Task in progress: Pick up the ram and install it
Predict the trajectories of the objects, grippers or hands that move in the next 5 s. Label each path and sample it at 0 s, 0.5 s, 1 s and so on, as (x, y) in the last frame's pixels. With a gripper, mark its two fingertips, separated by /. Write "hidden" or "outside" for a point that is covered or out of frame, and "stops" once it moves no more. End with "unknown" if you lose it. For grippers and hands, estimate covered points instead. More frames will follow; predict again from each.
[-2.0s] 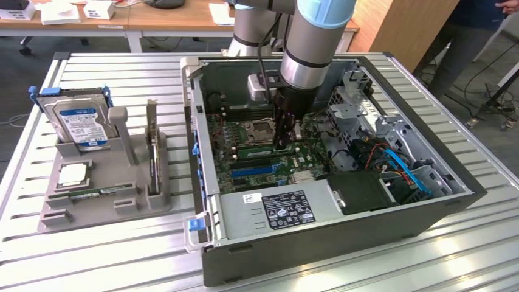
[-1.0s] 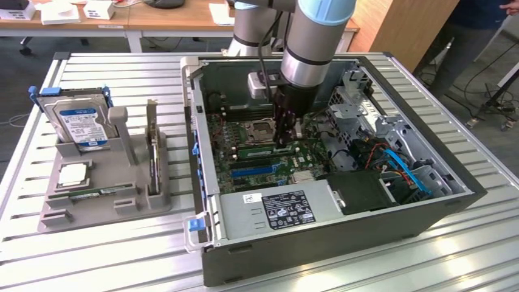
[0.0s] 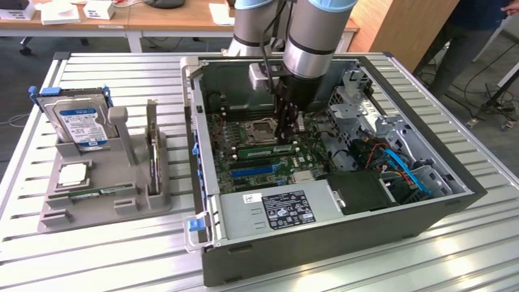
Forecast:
gripper: (280, 152)/(281, 158) (280, 151)/(281, 156) (280, 151)/(281, 156) (280, 151)/(281, 156) (280, 151)/(281, 156) (281, 153)/(281, 153) (281, 153)/(281, 153) (281, 153)/(281, 153) (279, 153)/(279, 153) (274, 153)/(274, 153) (267, 153)/(267, 153)

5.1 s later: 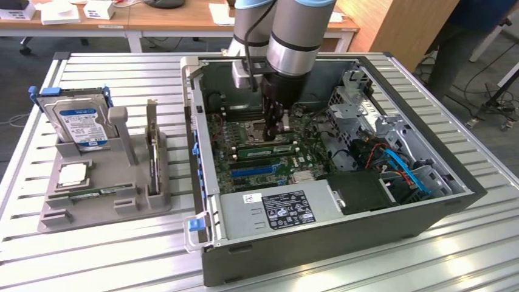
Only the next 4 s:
gripper: (266, 153)/(266, 153) (260, 154)/(260, 154) (256, 154)/(256, 154) (252, 154)/(252, 154) (249, 154)/(249, 154) stops

